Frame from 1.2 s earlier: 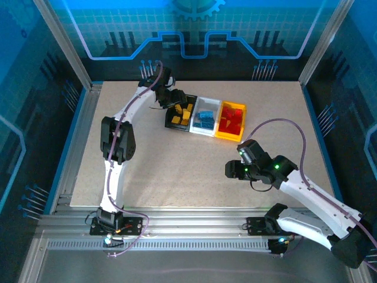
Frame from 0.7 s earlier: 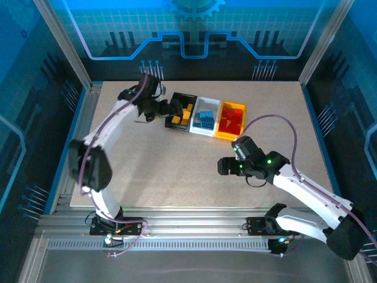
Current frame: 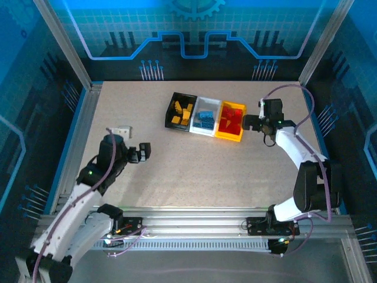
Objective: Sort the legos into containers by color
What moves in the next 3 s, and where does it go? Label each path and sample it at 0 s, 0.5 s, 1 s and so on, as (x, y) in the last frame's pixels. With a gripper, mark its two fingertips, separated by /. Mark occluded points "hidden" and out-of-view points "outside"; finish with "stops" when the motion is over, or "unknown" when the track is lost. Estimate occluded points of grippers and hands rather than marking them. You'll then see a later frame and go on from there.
robot's left gripper: (124, 143)/(146, 144) (108, 141)/(131, 138) (112, 141)/(133, 138) (120, 134)/(140, 133) stops
robot's right gripper: (247, 122)/(267, 123) (243, 126)/(262, 124) (242, 135)/(261, 132) (241, 134)/(260, 130) stops

